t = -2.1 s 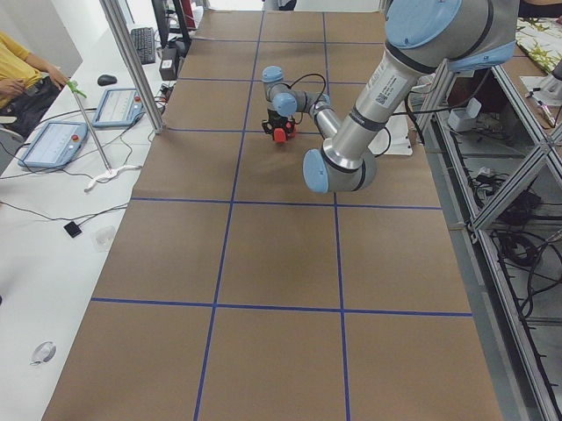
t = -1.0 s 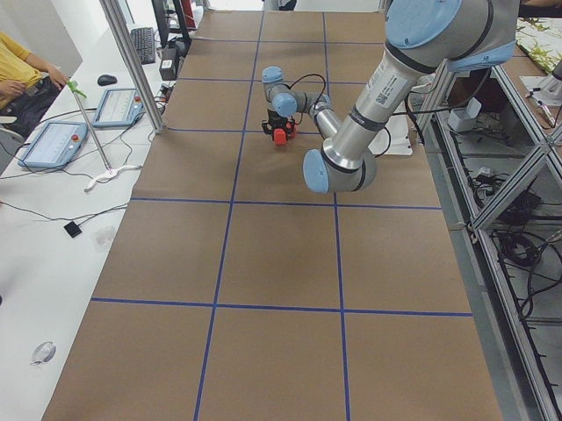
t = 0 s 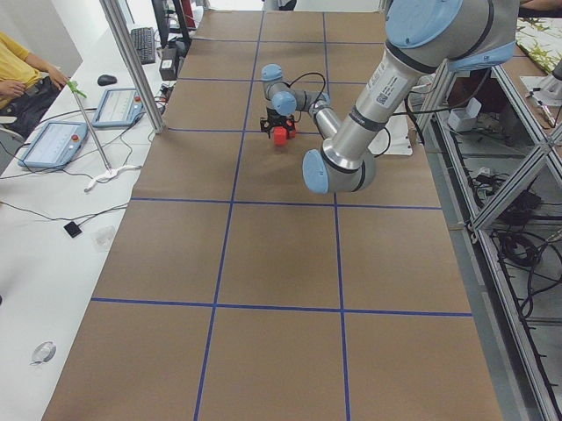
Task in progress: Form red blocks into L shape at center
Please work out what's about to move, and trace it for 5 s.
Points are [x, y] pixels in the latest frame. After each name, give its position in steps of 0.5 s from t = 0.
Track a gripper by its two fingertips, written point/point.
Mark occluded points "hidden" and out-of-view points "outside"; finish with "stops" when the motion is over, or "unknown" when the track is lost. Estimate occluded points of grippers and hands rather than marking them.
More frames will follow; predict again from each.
robot's left gripper: [270, 138]/[288, 137] [267, 132]/[286, 131] [257, 126]/[277, 125] [225, 148]/[246, 146] [205, 211]/[225, 196] [208, 280]/[221, 254] [214, 318]/[226, 286] [225, 325]/[237, 292] stops

